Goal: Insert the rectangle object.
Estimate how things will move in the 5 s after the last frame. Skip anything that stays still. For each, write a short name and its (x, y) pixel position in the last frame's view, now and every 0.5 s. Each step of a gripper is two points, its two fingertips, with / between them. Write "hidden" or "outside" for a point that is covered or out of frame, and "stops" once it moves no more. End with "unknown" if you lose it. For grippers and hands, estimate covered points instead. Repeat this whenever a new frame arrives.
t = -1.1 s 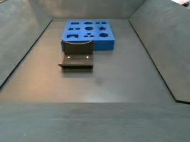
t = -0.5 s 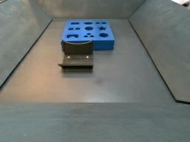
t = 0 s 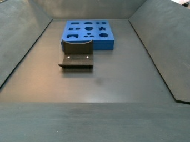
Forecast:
light blue rectangular peg: hidden hidden hidden hidden (90, 0) (86, 4) (82, 5) (80, 6) (79, 10) (77, 10) (75, 11)
robot gripper: outside outside outside outside outside outside outside (80, 4)/(80, 2) (79, 9)/(79, 7) (77, 10)/(77, 8) (75, 11)/(75, 9)

